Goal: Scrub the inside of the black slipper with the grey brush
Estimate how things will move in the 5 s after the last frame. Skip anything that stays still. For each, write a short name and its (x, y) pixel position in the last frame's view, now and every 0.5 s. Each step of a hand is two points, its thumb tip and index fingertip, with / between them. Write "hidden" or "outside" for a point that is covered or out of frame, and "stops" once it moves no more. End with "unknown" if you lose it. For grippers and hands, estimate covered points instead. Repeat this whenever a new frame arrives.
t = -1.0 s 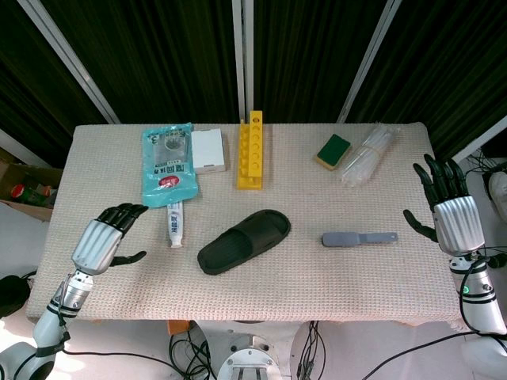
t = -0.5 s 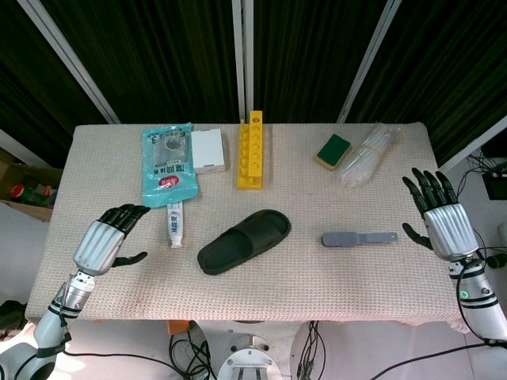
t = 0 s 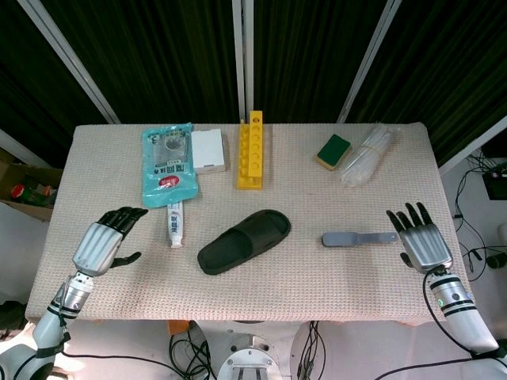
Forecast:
grey brush: (358, 238) (358, 238) (358, 238) (358, 238) (358, 238) (358, 238) (356, 235) (356, 219) (335, 210) (322, 207) (312, 214)
left robot hand: (140, 253)/(147, 211) (138, 255)/(146, 212) (135, 254)/(143, 211) (133, 253)/(141, 211) (134, 254)/(142, 211) (132, 254)/(141, 211) (132, 255)/(141, 213) (145, 263)/(156, 232) (178, 269)/(189, 253) (200, 272)/(212, 264) (206, 272)/(219, 266)
right robot hand: (402, 254)/(387, 211) (374, 250)/(364, 220) (367, 248)/(360, 222) (360, 246)/(354, 224) (356, 246)/(350, 225) (356, 246)/(349, 225) (353, 243)/(349, 222) (351, 228)/(349, 209) (332, 219)/(328, 199) (320, 216)/(315, 196) (310, 223)/(302, 204)

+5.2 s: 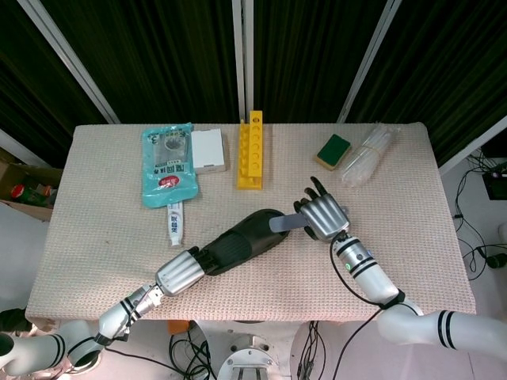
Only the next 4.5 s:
grey brush: (307, 218) (287, 229) (271, 232) (283, 226) (263, 232) (288, 220) (353, 217) (362, 226) (358, 230) (357, 230)
left robot hand: (207, 272)/(219, 266) (206, 272)/(218, 266) (205, 272)/(217, 266) (204, 272)/(216, 266) (203, 272)/(214, 266) (203, 272)/(214, 265) (188, 255)/(201, 241) (130, 227)/(136, 201) (98, 218)/(99, 186) (79, 231)/(67, 194)
right robot hand: (306, 227)/(296, 208) (286, 237)/(278, 217) (271, 241)/(263, 219) (282, 234)/(272, 214) (263, 240)/(254, 220) (286, 229)/(277, 209) (348, 226)/(341, 206) (358, 235)/(351, 215) (358, 245)/(344, 212) (386, 247)/(386, 199)

